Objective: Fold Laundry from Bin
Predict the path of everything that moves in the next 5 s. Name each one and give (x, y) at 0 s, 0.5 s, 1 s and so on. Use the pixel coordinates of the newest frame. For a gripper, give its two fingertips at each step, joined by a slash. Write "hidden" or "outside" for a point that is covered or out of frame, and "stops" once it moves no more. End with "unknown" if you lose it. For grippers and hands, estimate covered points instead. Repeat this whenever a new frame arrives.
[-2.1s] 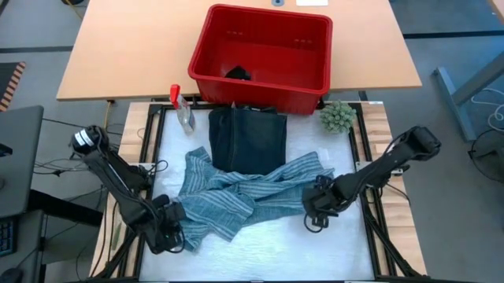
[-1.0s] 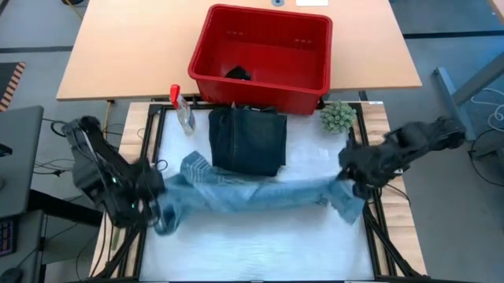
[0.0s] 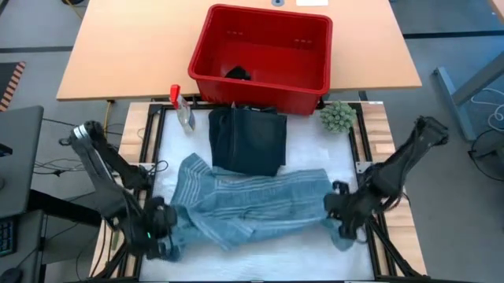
blue striped shirt: (249, 206) (243, 224) (239, 226) (239, 226) (239, 226) (240, 224) (242, 221) stops
robot's left gripper: (172, 233)/(172, 233) (155, 261)/(155, 263) (167, 247)/(167, 256) (180, 225)/(181, 234) (184, 218)/(185, 226) (181, 227)/(183, 233) (186, 230)/(186, 230) (189, 223)/(189, 223) (190, 225)/(190, 225) stops
robot's right gripper: (327, 219)/(327, 219) (345, 254)/(343, 245) (320, 237)/(320, 224) (313, 227)/(315, 216) (307, 224)/(310, 213) (309, 225)/(311, 215) (313, 222)/(313, 221) (324, 211)/(325, 208) (323, 212)/(323, 209) (326, 216)/(328, 204) (326, 216)/(327, 206)

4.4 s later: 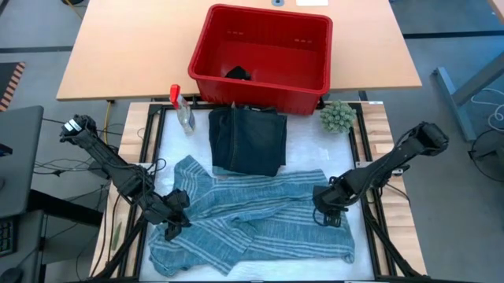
robot's right gripper: (326, 215)/(328, 205) (325, 216)/(327, 204) (328, 210)/(328, 210) (329, 209)/(329, 205) (320, 212)/(319, 200) (319, 213)/(318, 203) (324, 209)/(324, 209) (327, 205)/(327, 204) (323, 208)/(323, 203) (285, 205)/(284, 193) (286, 211)/(284, 199)

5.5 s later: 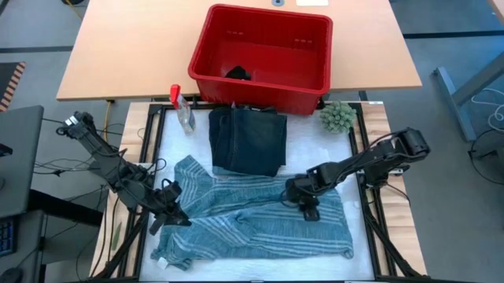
blue striped shirt: (246, 215) (248, 214) (249, 215) (252, 228) (253, 225) (251, 225) (250, 225) (250, 225) (250, 225) (251, 224) (252, 217)
robot's left gripper: (192, 224)/(192, 224) (186, 228)/(186, 228) (179, 256)/(179, 256) outside (179, 252)/(179, 252) (186, 237)/(186, 237) (179, 230)/(182, 235) (178, 189)/(182, 195) (189, 188)/(193, 195) (191, 194)/(191, 194) (187, 186)/(187, 186)
robot's right gripper: (299, 212)/(298, 204) (310, 211)/(310, 210) (336, 251)/(336, 251) (326, 258)/(326, 257) (321, 237)/(321, 236) (320, 227)/(321, 226) (333, 220)/(334, 208) (306, 182)/(308, 170) (298, 180)/(299, 169) (303, 171)/(303, 167) (307, 159)/(307, 159)

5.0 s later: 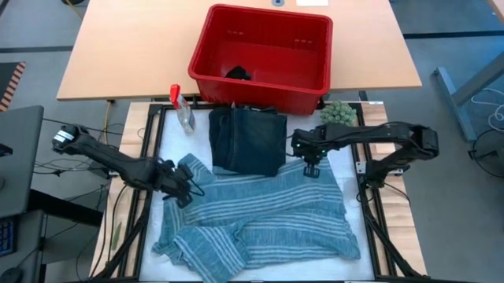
blue striped shirt: (252, 217) (255, 219) (257, 223) (259, 230) stops
robot's left gripper: (187, 186)/(187, 186) (191, 192)/(191, 192) (188, 187)/(188, 187) (189, 228)/(189, 228) (186, 242)/(186, 242) (186, 246)/(186, 248) (170, 247)/(172, 258) (188, 265)/(193, 272) (189, 254)/(190, 262) (187, 249)/(185, 258) (187, 253)/(185, 259)
robot's right gripper: (307, 159)/(307, 159) (322, 169)/(322, 169) (325, 178)/(325, 178) (331, 217)/(331, 216) (330, 238)/(330, 230) (291, 223)/(291, 214) (285, 219)/(285, 210) stops

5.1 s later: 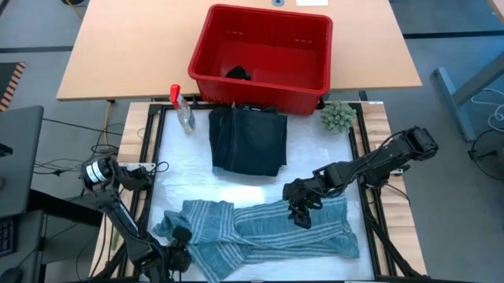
blue striped shirt: (257, 233) (249, 240) (244, 244) (261, 224) (275, 205) (265, 210) (250, 216) (247, 217) stops
robot's left gripper: (186, 254)/(184, 258) (176, 260)/(176, 260) (167, 280)/(167, 280) (181, 247)/(181, 247) (188, 228)/(188, 228) (180, 248)/(180, 251) (170, 241)/(167, 251) (180, 193)/(186, 199) (186, 180)/(192, 184) (188, 180)/(194, 185) (198, 178)/(198, 178)
robot's right gripper: (288, 219)/(288, 210) (285, 221)/(285, 212) (276, 224)/(277, 217) (299, 203)/(301, 200) (322, 183)/(325, 181) (287, 198)/(289, 196) (281, 209)/(285, 202) (280, 219)/(284, 212) stops

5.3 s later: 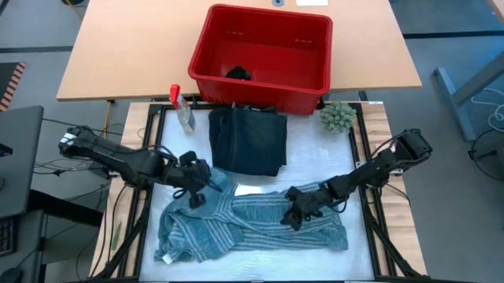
blue striped shirt: (246, 219) (250, 222) (252, 224) (252, 224) (252, 224) (259, 211) (258, 209) (255, 210) (253, 211) (251, 211) (245, 210)
robot's left gripper: (209, 182)/(209, 182) (184, 226)/(184, 226) (173, 249)/(173, 249) (168, 239)/(168, 239) (150, 248)/(150, 256) (200, 212)/(201, 218) (208, 215)/(209, 221) (202, 220)/(203, 225) (192, 220)/(194, 225) (205, 203)/(206, 207) (223, 216)/(224, 221)
robot's right gripper: (279, 223)/(283, 217) (283, 213)/(285, 206) (270, 213)/(273, 207) (262, 216)/(265, 209) (276, 223)/(280, 215) (297, 201)/(302, 192) (320, 188)/(329, 184) (324, 181)/(336, 177) (315, 184)/(319, 183) (324, 178)/(325, 177) (307, 177)/(307, 176)

